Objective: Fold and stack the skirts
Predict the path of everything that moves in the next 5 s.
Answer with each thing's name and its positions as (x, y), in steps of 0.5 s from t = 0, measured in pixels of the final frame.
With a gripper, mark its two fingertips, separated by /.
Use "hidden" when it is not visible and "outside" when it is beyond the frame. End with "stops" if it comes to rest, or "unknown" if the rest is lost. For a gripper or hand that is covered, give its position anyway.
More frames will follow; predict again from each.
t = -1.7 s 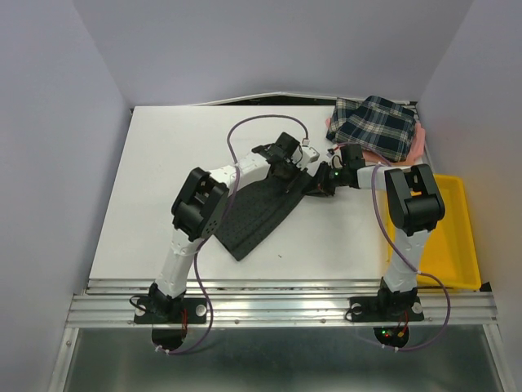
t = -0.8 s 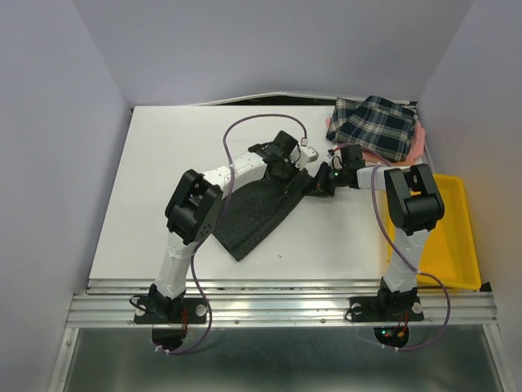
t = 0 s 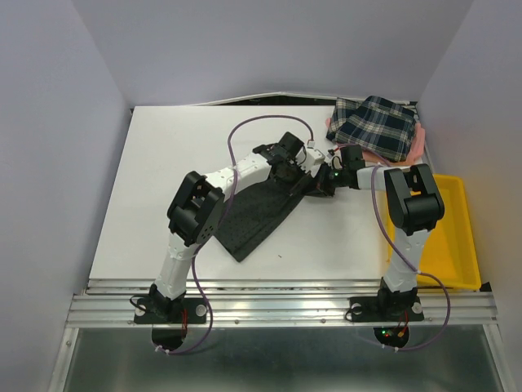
robot's left gripper: (296, 194)/(296, 194) (294, 197)/(300, 203) (273, 182)/(281, 191) (245, 225)/(252, 232) (249, 228)/(257, 236) (255, 229)/(259, 233) (258, 232)/(259, 233) (262, 231)/(262, 231) (267, 237)/(267, 237) (270, 243)/(270, 243) (269, 243)/(269, 243)
robot's right gripper: (304, 193)/(304, 193) (304, 193)/(304, 193) (302, 178)/(305, 179) (309, 197)/(318, 201) (285, 214)/(292, 217) (277, 220)/(280, 222) (279, 222)/(279, 222) (278, 222)/(278, 222) (278, 222)/(278, 222) (295, 214)/(295, 214) (301, 169)/(303, 169)

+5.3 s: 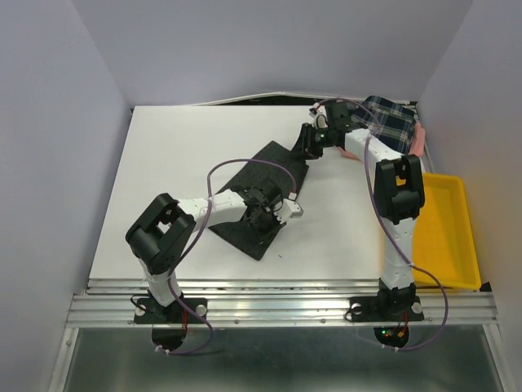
dark dotted skirt: (258, 201) (252, 203) (251, 205) (251, 203) (249, 182) (250, 183) (254, 186) (250, 186) (250, 186) (249, 187) (246, 188)
robot's left gripper: (267, 243)/(267, 243) (251, 228)/(254, 235) (219, 200)/(220, 201) (217, 178)/(217, 178) (214, 150)/(221, 154) (202, 199)/(207, 201) (214, 173)/(220, 175) (200, 159)/(215, 172) (239, 216)/(240, 236) (248, 223)/(248, 239) (250, 230)/(250, 231)
robot's right gripper: (287, 157)/(292, 159) (278, 177)/(282, 178) (285, 190)/(289, 190) (281, 222)/(289, 220) (293, 168)/(304, 164) (293, 188)/(302, 186) (274, 224)/(285, 221) (283, 224)/(294, 219) (261, 202)/(270, 201) (259, 208)/(267, 208) (260, 209)/(267, 209)

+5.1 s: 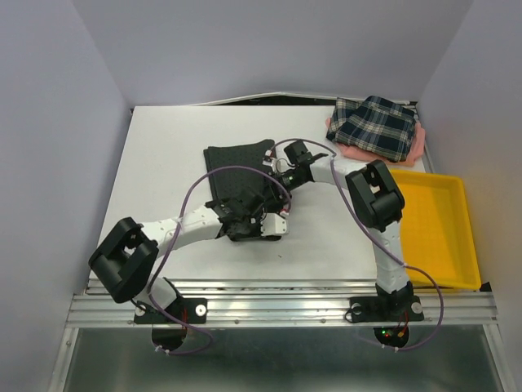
dark dotted skirt: (245, 188) (242, 210) (243, 222) (245, 224) (245, 221) (244, 221) (244, 221) (244, 221) (244, 221) (245, 221) (245, 216)
robot's left gripper: (251, 231)/(251, 232) (245, 259)/(245, 260) (247, 262)/(247, 263) (251, 221)/(251, 221) (249, 205)/(249, 206) (245, 188)/(247, 196) (220, 177)/(228, 186) (226, 183)/(236, 190) (230, 197)/(239, 204) (232, 201)/(232, 201) (220, 198)/(221, 198)
robot's right gripper: (259, 210)/(267, 210) (248, 165)/(261, 159) (249, 178)/(256, 173) (251, 198)/(254, 194) (252, 200)/(254, 196) (252, 191)/(261, 183) (277, 161)/(290, 156) (263, 215)/(275, 207) (260, 225)/(271, 216) (266, 227)/(269, 225) (279, 219)/(280, 219)

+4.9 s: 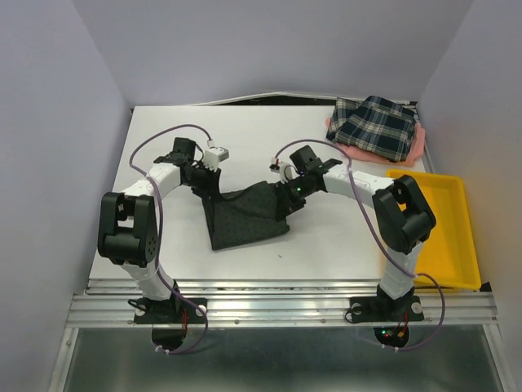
dark dotted skirt: (245, 216) (245, 216) (248, 213) (247, 212) (244, 209) (244, 208) (244, 208) (244, 208) (250, 202) (263, 190) (272, 185)
robot's left gripper: (220, 198)/(220, 198) (220, 200)/(221, 201) (219, 170)/(230, 180) (247, 186)/(252, 192) (240, 179)/(250, 188) (237, 204)/(243, 220) (232, 224)/(238, 239) (197, 195)/(212, 204) (207, 210)/(218, 210) (218, 174)/(234, 174) (229, 204)/(248, 200)
robot's right gripper: (277, 219)/(278, 218) (276, 221)/(280, 220) (270, 202)/(283, 198) (275, 200)/(277, 200) (274, 184)/(287, 182) (296, 192)/(312, 179) (302, 200)/(320, 188) (275, 194)/(293, 196) (277, 192)/(277, 192) (296, 170)/(309, 174) (300, 185)/(318, 190)

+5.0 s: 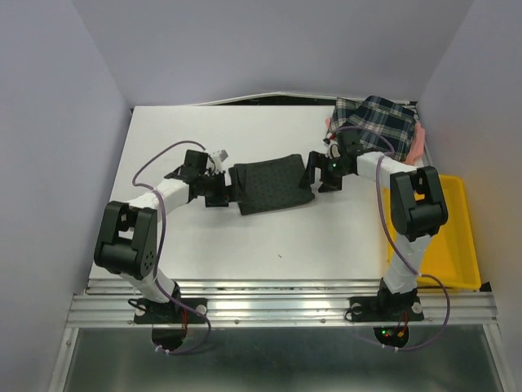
dark dotted skirt: (272, 185) (272, 185) (272, 185) (283, 168) (314, 124) (349, 108) (375, 130) stops
robot's left gripper: (229, 204)/(248, 200) (237, 206)/(251, 200) (248, 204)/(250, 203) (261, 182)/(261, 182) (287, 135)/(287, 135) (334, 108)/(334, 108) (341, 138)/(353, 144) (313, 113)/(332, 120) (190, 76)/(217, 79) (189, 165)/(212, 171) (189, 166)/(212, 172)
robot's right gripper: (300, 185)/(318, 190) (298, 188)/(312, 194) (295, 191)/(307, 194) (310, 176)/(312, 176) (336, 140)/(338, 139) (389, 110)/(392, 110) (409, 142)/(411, 142) (404, 132)/(430, 137) (406, 94)/(437, 91) (373, 137)/(396, 135) (360, 140)/(385, 135)

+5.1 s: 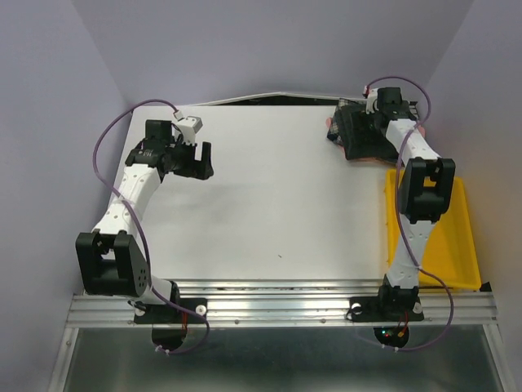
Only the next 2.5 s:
robot's left gripper: (190, 167)/(213, 172) (193, 164)/(215, 169) (193, 166)/(215, 171) (189, 162)/(212, 168) (186, 144)/(209, 150) (193, 175)/(215, 182)
robot's right gripper: (360, 139)/(384, 134) (388, 97)/(413, 94) (394, 109)/(412, 107) (405, 92)/(433, 91) (335, 150)/(357, 143) (320, 198)/(338, 192)

